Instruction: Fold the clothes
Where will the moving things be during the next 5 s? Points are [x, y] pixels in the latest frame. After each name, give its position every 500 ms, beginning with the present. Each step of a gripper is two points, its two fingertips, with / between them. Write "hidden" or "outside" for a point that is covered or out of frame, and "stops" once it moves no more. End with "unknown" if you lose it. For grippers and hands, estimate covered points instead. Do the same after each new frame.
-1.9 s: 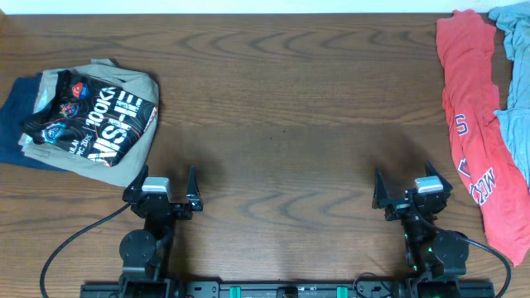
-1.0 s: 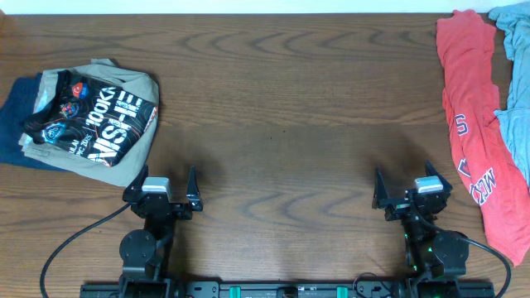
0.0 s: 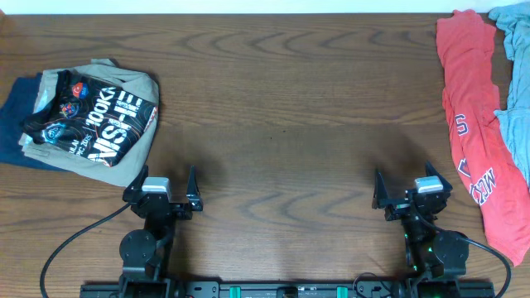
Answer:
robot's left gripper: [148, 168]/[193, 170] [148, 168]/[193, 170] [148, 168]/[193, 170] [148, 168]/[193, 170] [148, 168]/[193, 170] [157, 183]/[199, 185] [159, 186]/[202, 187] [163, 188]/[205, 188] stops
robot's right gripper: [378, 170]/[423, 163] [378, 170]/[423, 163] [378, 170]/[423, 163] [378, 170]/[423, 163] [377, 170]/[422, 162] [378, 173]/[424, 166] [377, 155]/[419, 154] [396, 141]/[435, 148] [428, 151]/[454, 164] [435, 148]/[462, 163] [446, 151]/[467, 164]

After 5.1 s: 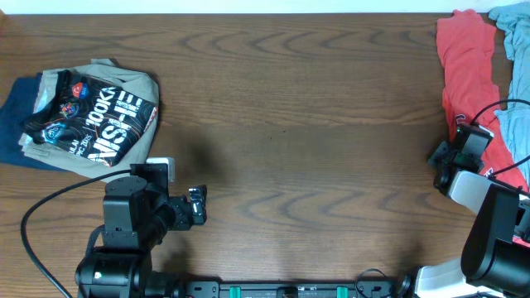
red printed T-shirt: [479, 134] [479, 134] [479, 134] [475, 134] [441, 140] [401, 148] [369, 155] [369, 155] [369, 155] [368, 155] [341, 153]
light blue shirt: [518, 98] [518, 98] [518, 98] [516, 103] [502, 111] [486, 119] [474, 126] stops
robot's left gripper: [164, 188]/[206, 189] [164, 188]/[206, 189] [164, 188]/[206, 189] [164, 188]/[206, 189] [164, 188]/[206, 189] [164, 188]/[206, 189] [170, 183]/[211, 182] [203, 168]/[235, 165] [271, 168]/[298, 175] [309, 176]/[320, 181] [273, 171]/[274, 171]
robot's right gripper: [445, 149]/[466, 163] [442, 148]/[461, 160] [453, 156]/[460, 160] [453, 159]/[453, 159] [382, 129]/[382, 129] [329, 147]/[336, 141] [375, 148]/[410, 154] [421, 176]/[444, 193] [418, 180]/[443, 199] stops

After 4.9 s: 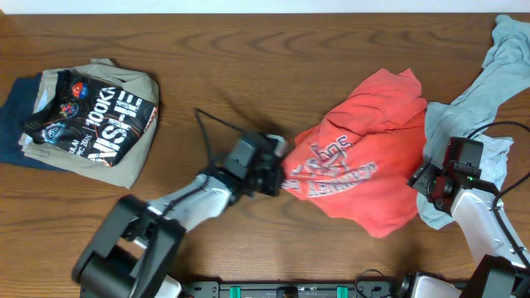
red printed T-shirt: [365, 156] [242, 141] [235, 140] [231, 140] [229, 142] [227, 143] [226, 139] stops
light blue shirt: [474, 126] [470, 127] [470, 127] [470, 127] [470, 127] [470, 127] [470, 127] [503, 139] stops
robot's left gripper: [293, 179]/[293, 179] [191, 90]/[215, 88] [219, 161]/[255, 158] [248, 189]/[279, 190] [244, 230]/[245, 230] [238, 191]/[239, 191] [232, 182]/[233, 182] [227, 184]/[228, 184] [223, 187]/[224, 187] stops
robot's right gripper: [419, 179]/[445, 198] [420, 179]/[446, 198] [419, 178]/[447, 198] [419, 178]/[447, 198] [435, 172]/[460, 191] [421, 144]/[421, 144] [417, 149]/[417, 149] [471, 164]/[480, 176] [366, 107]/[387, 112] [316, 109]/[343, 108] [313, 109]/[334, 108]

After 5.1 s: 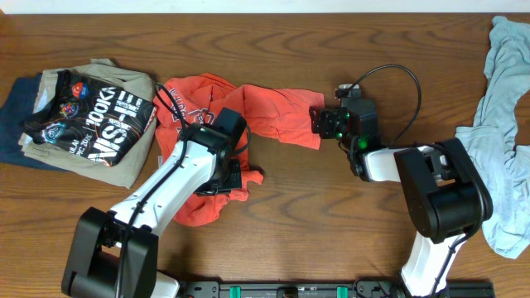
red printed T-shirt: [225, 138] [225, 138] [229, 137] [249, 137] [317, 141] [319, 146] [318, 140] stops
robot's right gripper: [311, 108]/[335, 108] [306, 93]/[334, 88] [301, 103]/[322, 98] [356, 88]/[356, 88] [425, 137]/[425, 137] [445, 120]/[448, 121] [435, 127]/[463, 137] [409, 125]/[432, 134] [401, 138]/[421, 147] [404, 140]/[413, 144] [411, 138]/[411, 138]

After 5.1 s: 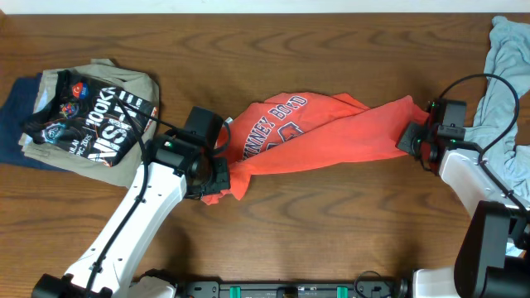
red printed T-shirt: [318, 139] [324, 152] [329, 164] [323, 171] [323, 171] [323, 171] [323, 171] [323, 171] [323, 172] [323, 172] [325, 167]
robot's left gripper: [215, 185]/[217, 185] [213, 191]/[214, 191] [217, 201]/[218, 201] [208, 210]/[230, 207] [205, 230]/[228, 223] [208, 240]/[234, 228] [224, 227]/[225, 226] [218, 220]/[218, 219] stops
robot's right gripper: [411, 138]/[411, 138] [433, 171]/[433, 171] [461, 200]/[461, 200] [468, 202]/[468, 202] [469, 201]/[469, 201] [468, 201]/[468, 201] [465, 204]/[465, 204] [457, 204]/[462, 208] [437, 202]/[457, 222] [443, 204]/[463, 225] [446, 209]/[446, 209]

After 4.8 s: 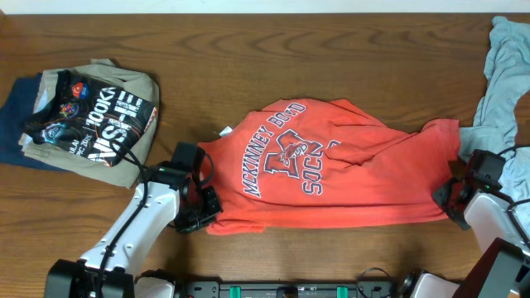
red printed T-shirt: [323, 171] [327, 162] [331, 141] [295, 153] [302, 147] [309, 110] [313, 67] [320, 89] [325, 131] [324, 126] [323, 111]
robot's left gripper: [214, 221]/[215, 220] [216, 183]/[217, 183] [193, 118]/[194, 118] [122, 113]/[124, 113] [160, 69]/[162, 69] outside outside [204, 141]/[205, 140] [211, 208]/[212, 208] [210, 198]/[211, 197] [182, 113]/[184, 113]
robot's right gripper: [451, 206]/[452, 207] [449, 189]/[449, 189] [493, 139]/[493, 139] outside [528, 93]/[528, 93] outside outside [465, 133]/[465, 133] [452, 194]/[452, 194] [454, 188]/[454, 188] [501, 119]/[501, 119]

